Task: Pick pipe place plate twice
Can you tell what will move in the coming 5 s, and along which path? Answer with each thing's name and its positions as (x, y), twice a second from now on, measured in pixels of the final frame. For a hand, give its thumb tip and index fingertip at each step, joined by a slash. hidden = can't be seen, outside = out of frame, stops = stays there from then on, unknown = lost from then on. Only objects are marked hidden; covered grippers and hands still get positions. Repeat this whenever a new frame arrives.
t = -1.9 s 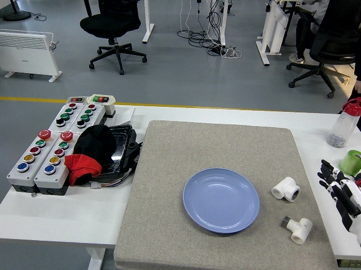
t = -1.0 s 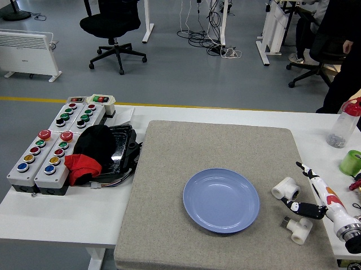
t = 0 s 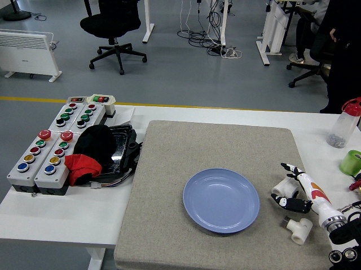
white plastic tee pipe fitting: (285, 190) (287, 191) (288, 186) (253, 189) (221, 195) (202, 200) stops
black and white robot hand: (272, 195)/(281, 164) (276, 192)/(279, 170) (277, 188)/(279, 168) (243, 194)/(241, 171) (220, 201)/(213, 174) (226, 199)/(219, 168) (259, 201)/(256, 167) (287, 226)/(290, 191) (284, 235)/(287, 200) (286, 237)/(290, 203) (288, 231)/(290, 203)

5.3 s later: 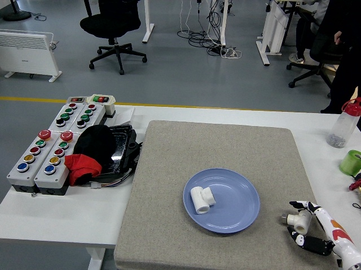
white pipe fitting with metal end: (298, 222) (294, 213) (287, 202) (260, 184) (234, 193) (234, 200) (235, 202) stops
black and white robot hand: (289, 227)/(290, 202) (284, 218)/(285, 194) (275, 206)/(276, 183) (249, 189)/(249, 166) (223, 199)/(221, 178) (224, 204)/(224, 172) (238, 192)/(243, 156) (267, 164)/(279, 137) (321, 161)/(322, 142) (347, 167)/(337, 148) (349, 168)/(337, 149)

